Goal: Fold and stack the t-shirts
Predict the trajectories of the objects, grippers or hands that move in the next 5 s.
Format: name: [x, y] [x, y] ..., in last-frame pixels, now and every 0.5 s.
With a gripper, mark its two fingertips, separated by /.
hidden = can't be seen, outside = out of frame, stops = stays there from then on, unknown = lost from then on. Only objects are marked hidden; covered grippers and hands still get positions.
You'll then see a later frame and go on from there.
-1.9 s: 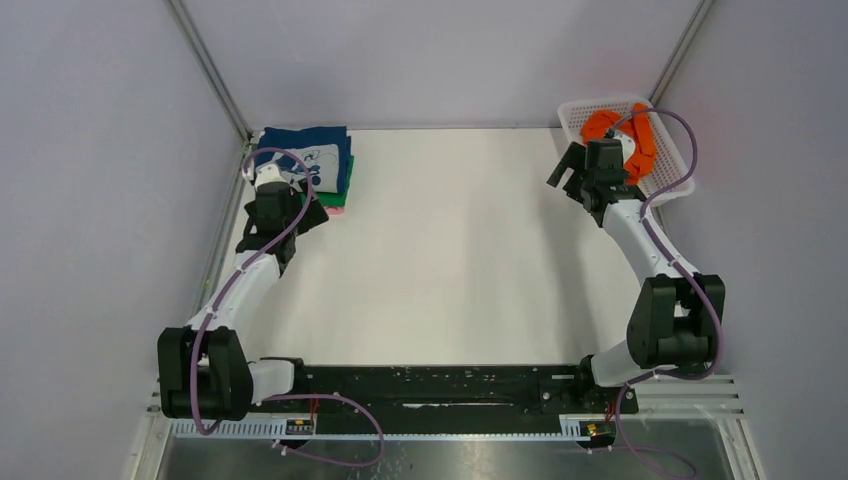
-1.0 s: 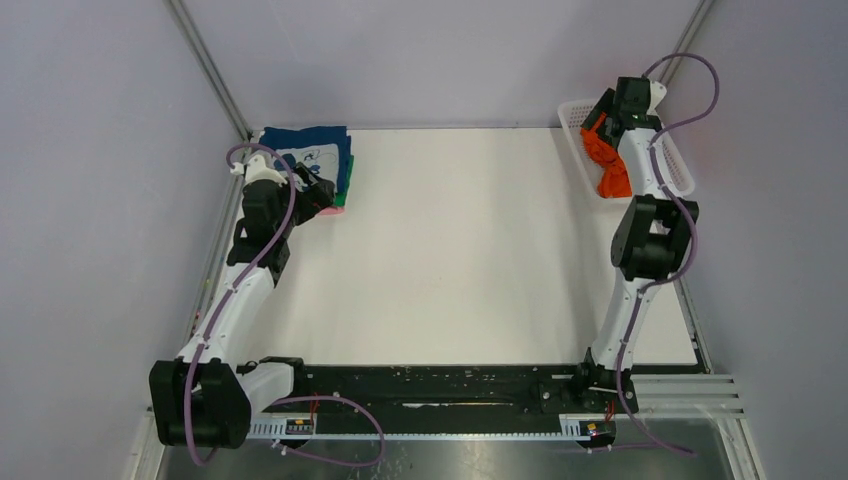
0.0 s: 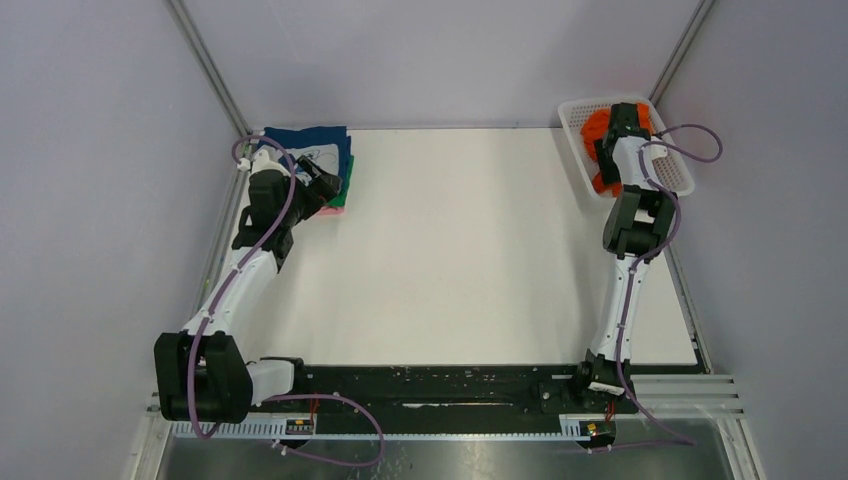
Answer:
orange t-shirt: [617, 147] [617, 147] [552, 110] [462, 169] [458, 227] [465, 235] [469, 234] [472, 232] [477, 228] [471, 212] [481, 247]
robot's left gripper: [311, 199]/[338, 178] [313, 197]/[339, 176] [316, 193]/[342, 174] [312, 206]/[339, 187] [335, 241]/[363, 225] [387, 294]/[405, 290] [396, 274]/[408, 271] [407, 253]/[410, 253] [385, 222]/[386, 221] [329, 195]/[330, 196] [353, 170]/[354, 170]
robot's right gripper: [600, 157]/[606, 181] [601, 146]/[601, 146] [510, 35]/[510, 35] [448, 59]/[448, 59] [537, 192]/[537, 192] [555, 223]/[555, 223] [556, 223]/[556, 223] [556, 224]/[556, 224] [570, 204]/[570, 204] [625, 191]/[625, 191] [602, 191]/[602, 191]

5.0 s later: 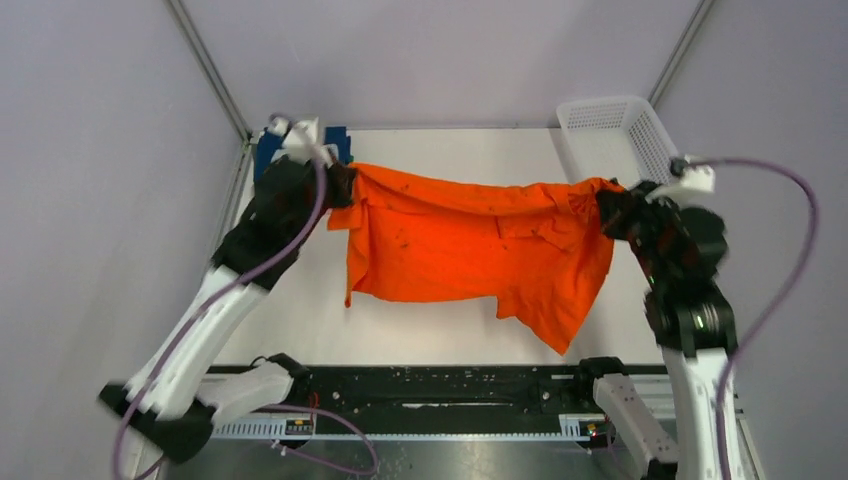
orange t-shirt: [481, 248] [465, 239] [465, 239] [465, 239] [458, 240] [456, 241] [437, 229] [464, 240] [482, 269] [454, 299] [454, 301]
robot's left gripper: [353, 170]/[355, 170] [353, 198]/[388, 191] [321, 285]/[350, 272] [337, 258]/[345, 253] [339, 259]/[340, 259] [344, 262]/[344, 262] [331, 202]/[332, 202] [254, 163]/[255, 163] [184, 217]/[184, 218] [296, 167]/[297, 166] [341, 210]/[341, 210]
robot's right gripper: [600, 191]/[600, 191] [539, 204]/[574, 216] [520, 261]/[555, 269] [513, 285]/[548, 289] [502, 314]/[532, 314] [522, 317]/[522, 317] [569, 212]/[569, 212] [686, 161]/[686, 161] [778, 195]/[778, 195] [629, 165]/[629, 165] [561, 202]/[561, 202]

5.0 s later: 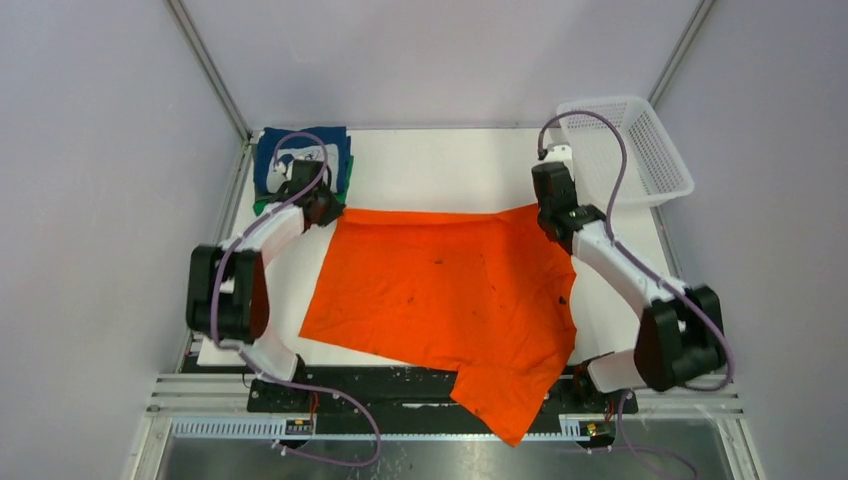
orange t-shirt: [454, 302] [448, 280] [448, 278] [448, 278] [448, 278] [450, 272] [457, 252] [460, 243] stops
robot's left gripper: [340, 212]/[341, 211] [340, 168]/[363, 144] [350, 178]/[376, 156] [353, 211]/[381, 191] [354, 234]/[383, 215] [364, 237]/[390, 215] [371, 223]/[395, 200] [331, 225]/[359, 200] [303, 305]/[325, 283] [316, 305]/[329, 294] [331, 296]/[331, 296]
robot's right gripper: [562, 203]/[562, 203] [523, 158]/[555, 159] [490, 193]/[521, 201] [462, 158]/[486, 173] [484, 220]/[516, 230] [494, 213]/[524, 224] [499, 175]/[527, 187] [522, 169]/[555, 177] [542, 206]/[568, 226] [542, 202]/[568, 223] [546, 218]/[575, 239]

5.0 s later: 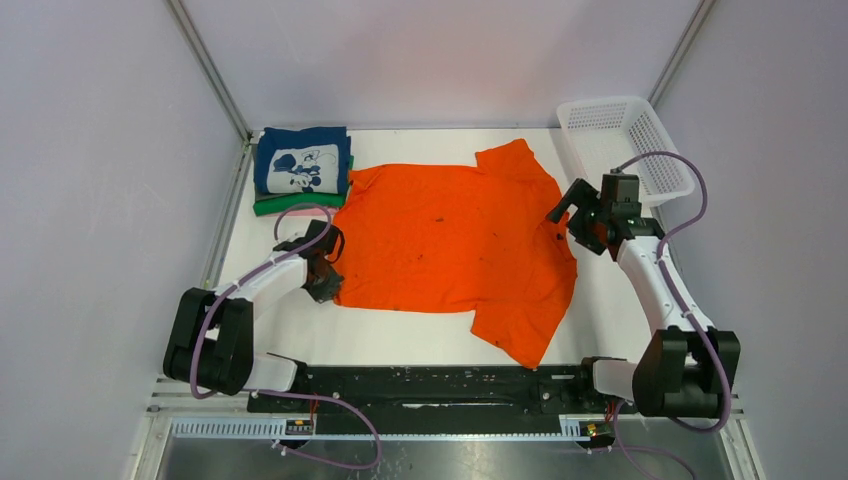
orange t-shirt: [460, 243] [460, 244] [460, 244] [460, 243] [457, 229] [455, 220] [454, 217] [456, 226] [464, 264] [465, 277] [465, 278]
robot's left gripper: [331, 296]/[332, 295] [325, 296]/[325, 295] [323, 298]/[324, 297] [324, 295]/[325, 295] [328, 268]/[329, 267] [332, 237]/[333, 236] [315, 232]/[343, 208] [351, 250]/[378, 228] [349, 299]/[378, 277] [335, 298]/[366, 274] [330, 223]/[351, 209]
robot's right gripper: [547, 216]/[576, 237] [510, 333]/[544, 332] [512, 360]/[535, 357] [525, 344]/[526, 344] [521, 276]/[521, 276] [520, 222]/[521, 222] [509, 209]/[544, 211] [485, 243]/[517, 250] [502, 296]/[535, 304] [512, 275]/[546, 283] [494, 196]/[526, 207]

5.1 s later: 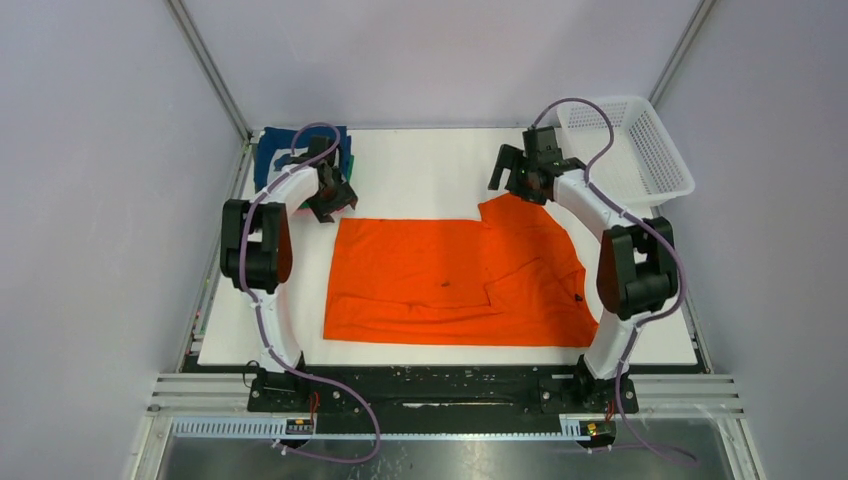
robot's left gripper: [333, 220]/[350, 209] [334, 227]/[346, 220] [341, 223]/[342, 223] [342, 226]/[343, 226] [343, 226]/[344, 226] [343, 227]/[344, 226] [343, 225]/[344, 224] [343, 221]/[344, 221] [343, 221]/[344, 221] [344, 216]/[345, 216] [350, 224]/[350, 224]
robot's right gripper: [491, 187]/[522, 198] [488, 165]/[514, 183] [488, 162]/[517, 173] [505, 197]/[535, 189] [503, 200]/[531, 195] [503, 190]/[532, 184] [503, 180]/[532, 174] [506, 194]/[526, 189] [516, 199]/[518, 198] [518, 195]/[518, 195] [525, 209]/[525, 209]

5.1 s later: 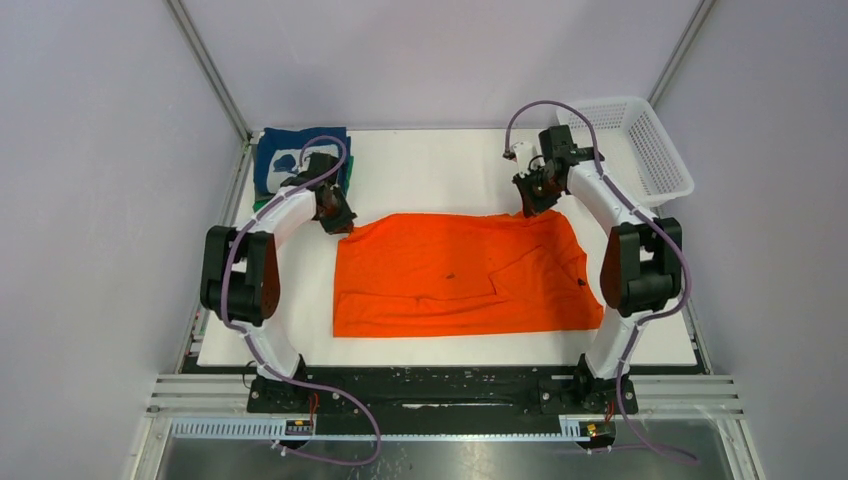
orange t-shirt: [466, 274] [468, 289] [468, 291] [468, 292] [468, 292] [468, 292] [467, 292] [460, 282] [432, 240] stops
robot's left gripper: [350, 229]/[350, 229] [341, 253]/[342, 253] [330, 268]/[338, 264] [328, 255]/[359, 235] [348, 270]/[378, 251] [347, 274]/[377, 255] [343, 273]/[374, 255] [347, 283]/[377, 264] [397, 323]/[430, 306] [379, 287]/[413, 270] [351, 331]/[369, 321]
robot's right gripper: [526, 214]/[526, 214] [541, 246]/[541, 246] [533, 286]/[563, 274] [524, 246]/[561, 248] [513, 262]/[547, 267] [498, 324]/[532, 321] [503, 317]/[540, 319] [490, 262]/[522, 277] [439, 168]/[463, 182] [453, 157]/[482, 164] [447, 341]/[469, 316]

